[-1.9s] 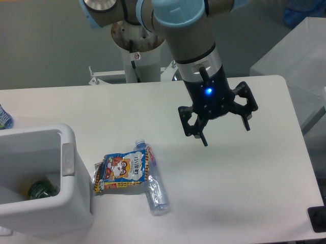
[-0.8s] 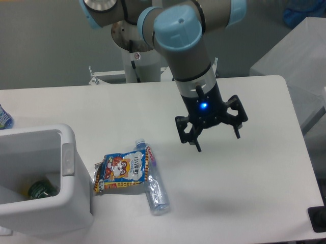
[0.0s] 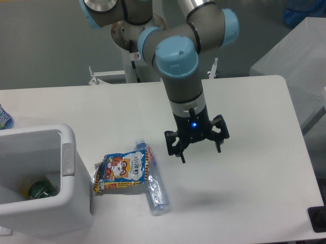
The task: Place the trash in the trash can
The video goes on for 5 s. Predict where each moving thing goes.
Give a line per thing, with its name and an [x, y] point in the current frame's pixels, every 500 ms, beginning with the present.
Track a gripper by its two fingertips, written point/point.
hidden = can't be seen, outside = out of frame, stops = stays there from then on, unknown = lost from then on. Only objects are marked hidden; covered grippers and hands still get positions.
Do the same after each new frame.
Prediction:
clear plastic bottle: [152, 178] [152, 178] [152, 178] [152, 178] [152, 178] [152, 178] [153, 178] [154, 178] [159, 179] [171, 185] [168, 185]
gripper: [217, 150]/[185, 160] [200, 165]/[170, 172] [190, 187]/[161, 195] [179, 199]/[151, 206] [175, 201]/[146, 207] [174, 201]/[146, 207] [171, 203]/[150, 208] [171, 204]/[154, 208] [175, 206]/[156, 209] [197, 223]/[173, 228] [201, 220]/[173, 229]

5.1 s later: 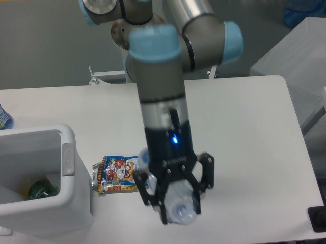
clear plastic bottle: [166, 185] [113, 152] [38, 151] [18, 163] [21, 182] [42, 194] stops
gripper: [195, 214]/[166, 222] [134, 181]/[99, 186] [44, 179]/[5, 179] [13, 202]/outside [17, 219]/outside [27, 205]/outside [112, 176]/[63, 181] [168, 166]/[133, 175] [173, 165]/[141, 167] [175, 164]/[143, 168] [167, 158]/[139, 161]

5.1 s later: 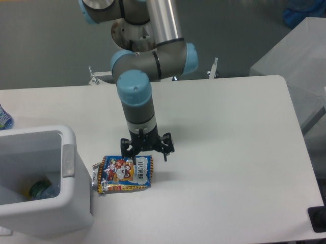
colorful snack wrapper: [124, 174] [124, 174] [124, 175] [124, 175] [126, 175] [128, 176] [131, 185] [148, 202] [133, 202] [57, 182] [35, 171]
gripper: [164, 159]/[136, 162] [158, 166]/[132, 168] [159, 170]/[133, 172] [159, 172]/[134, 174] [157, 173]/[137, 174] [152, 174]/[143, 174] [149, 174]/[148, 174] [158, 182]/[158, 182] [151, 181]/[151, 181] [79, 138]/[78, 138] [13, 133]/[13, 133]

